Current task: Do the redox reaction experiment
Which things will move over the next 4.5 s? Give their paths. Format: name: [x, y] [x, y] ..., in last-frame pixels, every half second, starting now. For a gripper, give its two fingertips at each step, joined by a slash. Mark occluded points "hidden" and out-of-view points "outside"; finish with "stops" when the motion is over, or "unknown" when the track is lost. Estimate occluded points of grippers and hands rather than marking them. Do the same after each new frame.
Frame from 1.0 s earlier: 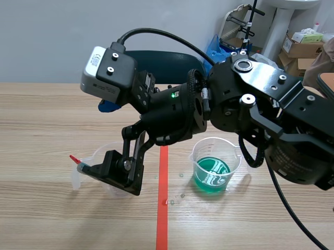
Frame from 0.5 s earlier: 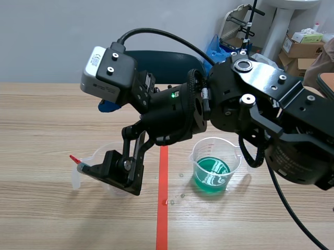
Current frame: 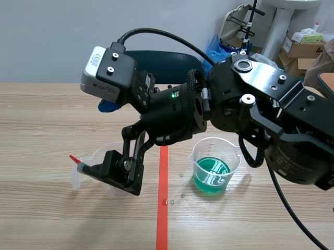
robot's right gripper: [84, 162]/[104, 108] [86, 177]/[106, 123] [111, 150]/[147, 94] [190, 135]/[240, 88] [224, 148]/[274, 102] [224, 148]/[274, 102] [224, 148]/[274, 102] [224, 148]/[274, 102] [223, 143]/[275, 97] [223, 141]/[275, 94]

